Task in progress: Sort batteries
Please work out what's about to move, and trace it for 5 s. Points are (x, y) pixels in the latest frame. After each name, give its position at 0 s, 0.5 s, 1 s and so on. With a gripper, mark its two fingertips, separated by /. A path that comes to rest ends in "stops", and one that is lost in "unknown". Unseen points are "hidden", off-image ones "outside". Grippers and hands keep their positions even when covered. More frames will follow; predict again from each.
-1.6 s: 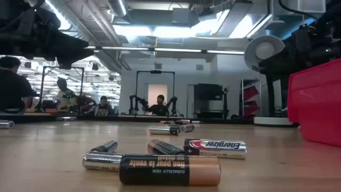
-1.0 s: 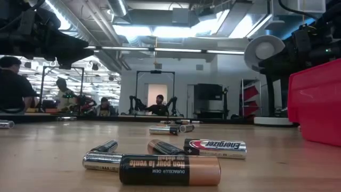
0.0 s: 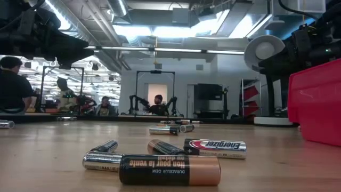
black and copper battery: (170, 127) (170, 127) (170, 127) (170, 127) (170, 127) (170, 127) (170, 127) (170, 127) (170, 127) (178, 100) (190, 65)
silver battery: (187, 128) (187, 128) (187, 128) (187, 128) (187, 128) (187, 128) (187, 128) (187, 128) (187, 128) (194, 128) (202, 129)
robot's left gripper: (94, 54)/(89, 46) (94, 54)/(89, 46) (94, 54)/(89, 46) (94, 55)/(89, 45) (94, 29)/(89, 16) (134, 12)/(134, 1) (174, 73)/(179, 66) (170, 108)/(173, 107) (164, 130)/(167, 133) (165, 133)/(166, 133) (198, 46)/(200, 44)
robot's right gripper: (258, 69)/(260, 75) (258, 69)/(260, 75) (257, 62)/(259, 69) (259, 27)/(261, 38) outside/(217, 5) outside/(200, 3) (218, 13)/(217, 23) (224, 17)/(225, 28) (229, 14)/(229, 24) (250, 6)/(246, 16) outside/(256, 7)

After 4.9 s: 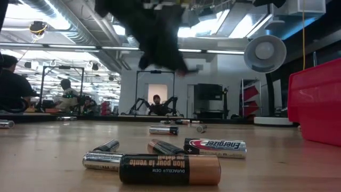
black and copper battery: (186, 72) (202, 38) (218, 3) (280, 5) (334, 20) hidden hidden hidden hidden hidden hidden
silver battery: (201, 129) (205, 129) (209, 130) (205, 129) stops
robot's left gripper: (187, 69)/(189, 67) (214, 14)/(216, 11) (228, 0)/outside (292, 7)/(295, 2) (339, 35)/outside (338, 39)/outside (312, 15)/outside (188, 18)/outside (172, 74)/(153, 66) (175, 107)/(151, 106) (177, 124)/(147, 128)
robot's right gripper: outside/(255, 6) outside/(251, 7) outside/(254, 7) outside outside outside outside outside outside (280, 28)/(271, 41) (276, 27)/(268, 40)

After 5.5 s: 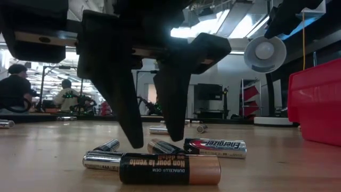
black and copper battery: (167, 150) (167, 150) (164, 150) (176, 102) (236, 59) (297, 17) hidden hidden hidden hidden hidden
robot's left gripper: (174, 136)/(142, 141) (171, 152)/(139, 158) (160, 155)/(152, 156) (171, 98)/(165, 99) (270, 6)/(270, 5) (321, 0)/outside outside (292, 12)/(296, 3) (162, 13)/outside (123, 37)/(87, 15) (99, 87)/(57, 80)
robot's right gripper: (274, 25)/(266, 39) (272, 23)/(265, 38) (272, 23)/(265, 37) (272, 22)/(265, 36) (271, 8)/(268, 22) outside/(272, 9) outside/(271, 10) outside/(272, 9) outside outside outside

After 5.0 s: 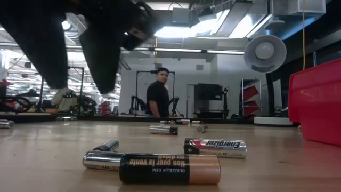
silver and black battery: (105, 149) (103, 149) (100, 149) (95, 150) stops
red plastic bin: (318, 102) (318, 102) (318, 102) (318, 102) (318, 102) (307, 99) (298, 94) (292, 87) (291, 92) stops
robot's left gripper: (99, 87)/(57, 80) (103, 8)/outside outside outside outside outside outside (98, 1)/outside outside outside outside
robot's right gripper: outside (330, 10)/outside outside outside outside outside outside outside (339, 100)/outside (311, 62)/outside outside/(276, 16)

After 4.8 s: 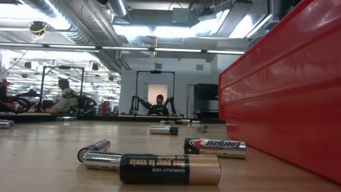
silver and black battery: (94, 150) (94, 150) (94, 150) (94, 150) (94, 150) (88, 151) (81, 138) hidden hidden hidden hidden
robot's left gripper: outside (148, 5)/outside (128, 69)/(96, 61) (94, 113)/(55, 117) (111, 126)/(77, 131) (97, 156)/(67, 159) (74, 151)/(68, 152) (110, 10)/(106, 8) outside outside outside
robot's right gripper: (276, 19)/(302, 35) outside outside outside outside outside outside outside outside outside outside

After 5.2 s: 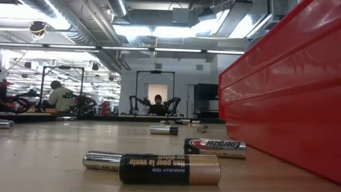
silver and black battery: (164, 130) (164, 130) (164, 130) (164, 130) (164, 130) (164, 130) (164, 130) (164, 130) (164, 130) (165, 130) (174, 100)
robot's left gripper: outside outside outside outside outside outside (147, 80)/(133, 72) (170, 106)/(168, 105) (164, 128)/(160, 129) (163, 137)/(162, 137) (189, 73)/(189, 71)
robot's right gripper: outside outside outside (338, 3)/(334, 7) outside outside (337, 11)/(327, 21) outside outside outside outside

